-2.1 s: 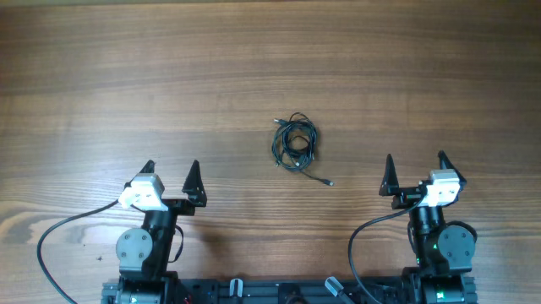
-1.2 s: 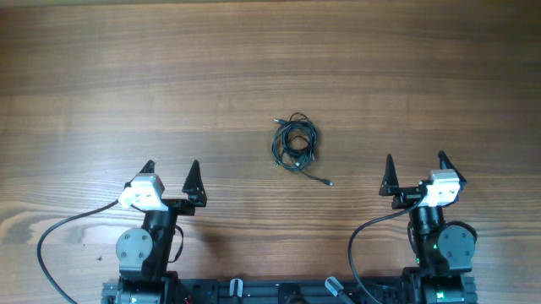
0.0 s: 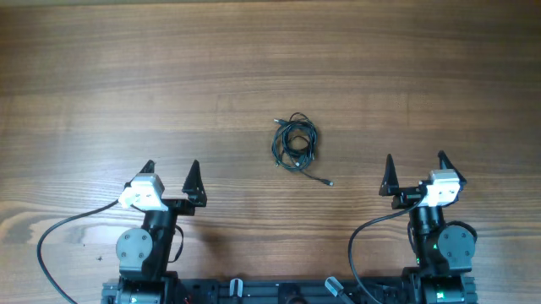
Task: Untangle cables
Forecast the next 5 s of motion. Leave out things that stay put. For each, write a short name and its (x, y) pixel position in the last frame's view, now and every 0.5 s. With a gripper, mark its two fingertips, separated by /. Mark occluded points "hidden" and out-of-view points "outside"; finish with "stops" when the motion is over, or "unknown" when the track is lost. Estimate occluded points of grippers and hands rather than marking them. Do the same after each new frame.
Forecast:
tangled black cables: (296, 145) (296, 145) (296, 145) (296, 145) (296, 145) (296, 145) (296, 145) (296, 145) (299, 147) (308, 148) (315, 147)
robot's left gripper: (153, 161)/(195, 162) (153, 159)/(195, 160) (153, 167)/(191, 161) (158, 178)/(197, 168) (160, 177)/(198, 167) (184, 158)/(221, 147) (245, 123)/(282, 123) (264, 130)/(292, 132) (279, 137)/(293, 139) (291, 139)/(291, 139) (304, 142)/(304, 142)
robot's right gripper: (390, 156)/(438, 153) (390, 156)/(438, 153) (390, 156)/(438, 153) (390, 156)/(438, 153) (380, 158)/(425, 152) (373, 158)/(415, 154) (371, 152)/(412, 153) (369, 151)/(410, 155) (367, 149)/(405, 155) (352, 143)/(387, 149) (333, 142)/(346, 143)

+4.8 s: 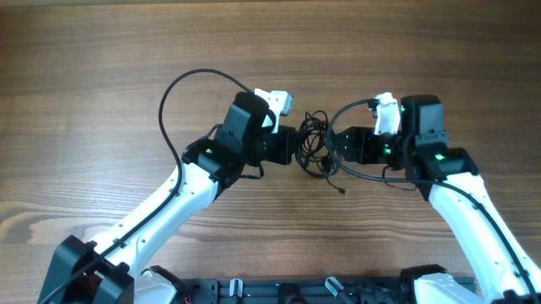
tangled black cables: (316, 146) (313, 149) (314, 146) (320, 147) (324, 148) (304, 152) (308, 150) (308, 150) (309, 152) (315, 161) (312, 164)
robot's left gripper: (302, 138)/(302, 138) (298, 141)/(298, 141) (299, 137)/(299, 137) (305, 140)/(305, 140) (307, 148)/(307, 148) (288, 135)/(288, 135) (260, 125)/(265, 124) (256, 116)/(279, 114) (279, 131)/(289, 128) (305, 150)/(305, 150) (302, 157)/(302, 157)
robot's right gripper: (335, 139)/(354, 140) (324, 149)/(335, 150) (334, 156)/(345, 158) (334, 154)/(337, 154) (375, 185)/(376, 185) (333, 146)/(357, 155) (334, 150)/(365, 162) (334, 150)/(367, 162) (330, 134)/(360, 148) (328, 131)/(343, 145) (299, 156)/(312, 168)

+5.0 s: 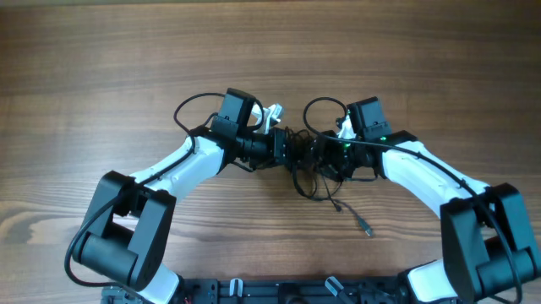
tangled black cables: (312, 164) (304, 163) (295, 148) (287, 156) (282, 160) (283, 161) (275, 159) (261, 156) (261, 157) (269, 162) (279, 167)
robot's left gripper: (302, 157)/(302, 157) (267, 150)/(267, 150) (210, 112)/(218, 103) (269, 144)/(290, 145) (285, 148)/(301, 151) (287, 151)/(300, 153) (294, 147)/(294, 147) (270, 128)/(270, 128) (258, 121)/(258, 121) (279, 135)/(279, 135) (288, 137)/(288, 137)
robot's right gripper: (299, 156)/(312, 168) (324, 156)/(324, 156) (324, 147)/(324, 148) (304, 146)/(304, 146) (301, 145)/(301, 145) (301, 145)/(301, 145) (301, 145)/(303, 148) (307, 149)/(318, 160) (286, 170)/(299, 175) (287, 163)/(303, 161) (284, 154)/(298, 151)

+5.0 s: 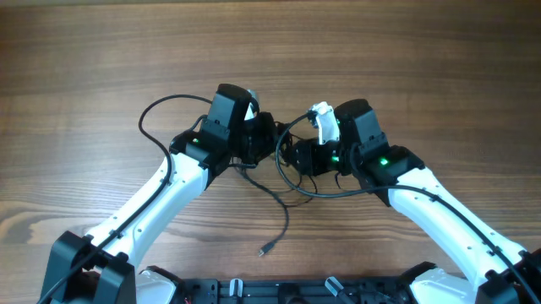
tangled black cables: (279, 167) (280, 168) (283, 165) (281, 165) (280, 165) (281, 166) (283, 166) (276, 163) (267, 160) (275, 163) (288, 173)
robot's left gripper: (288, 137)/(288, 137) (291, 138)/(291, 138) (274, 150)/(291, 139) (268, 156)/(290, 147) (274, 161)/(296, 161) (271, 152)/(293, 159) (287, 157)/(288, 158) (263, 153)/(263, 153) (257, 151)/(258, 151) (266, 153)/(266, 153) (293, 165)/(295, 166)
robot's right gripper: (284, 154)/(298, 151) (289, 152)/(290, 151) (299, 146)/(300, 147) (292, 142)/(292, 143) (288, 140)/(288, 140) (286, 138)/(286, 138) (280, 134)/(280, 134) (296, 144)/(297, 144) (301, 141)/(301, 141) (289, 133)/(305, 141) (296, 137)/(303, 142)

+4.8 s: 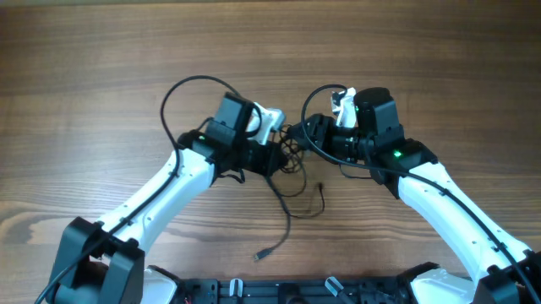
tangled black cables: (287, 171) (289, 177) (292, 184) (290, 179) (289, 174) (288, 169) (288, 163) (287, 159) (282, 162) (277, 168) (261, 163)
robot's left gripper: (286, 161)/(287, 161) (293, 164)/(296, 166) (277, 170)/(291, 175) (277, 169)/(292, 171) (277, 170)/(290, 172) (280, 154)/(305, 162) (282, 139)/(309, 152) (299, 150)/(300, 150) (278, 154)/(278, 154) (243, 139)/(243, 139) (216, 130)/(216, 130)
robot's right gripper: (289, 131)/(304, 141) (303, 142)/(304, 143) (306, 153)/(319, 162) (295, 153)/(310, 160) (286, 141)/(287, 141) (296, 112)/(296, 112) (288, 113)/(288, 114) (288, 114)/(288, 114) (294, 124)/(294, 124) (313, 149)/(313, 149) (327, 159)/(329, 160)

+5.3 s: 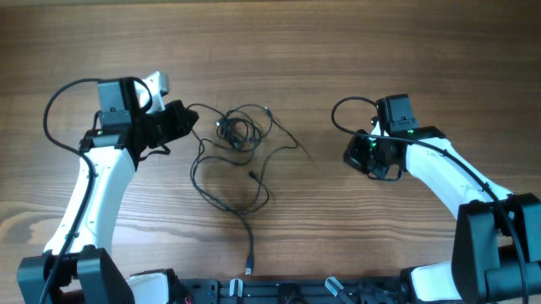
tangled black cables: (238, 157) (255, 165) (272, 172) (274, 167) (256, 161) (253, 151) (252, 145) (260, 158) (268, 165) stops
robot's left gripper: (198, 115)/(198, 115) (256, 121)/(256, 121) (270, 128)/(270, 128) (205, 119)/(205, 119) (161, 106)/(161, 106) (155, 90)/(155, 90) (147, 91)/(147, 91) (239, 117)/(239, 117) (274, 122)/(293, 129) (201, 141)/(225, 136) (214, 148)/(236, 144)
robot's right gripper: (345, 159)/(346, 159) (300, 132)/(310, 136) (300, 152)/(301, 152) (345, 168)/(346, 168) (364, 171)/(364, 172) (433, 145)/(433, 145) (469, 146)/(469, 147) (428, 130)/(431, 134) (365, 129)/(383, 136) (318, 149)/(338, 151) (315, 147)/(335, 149)

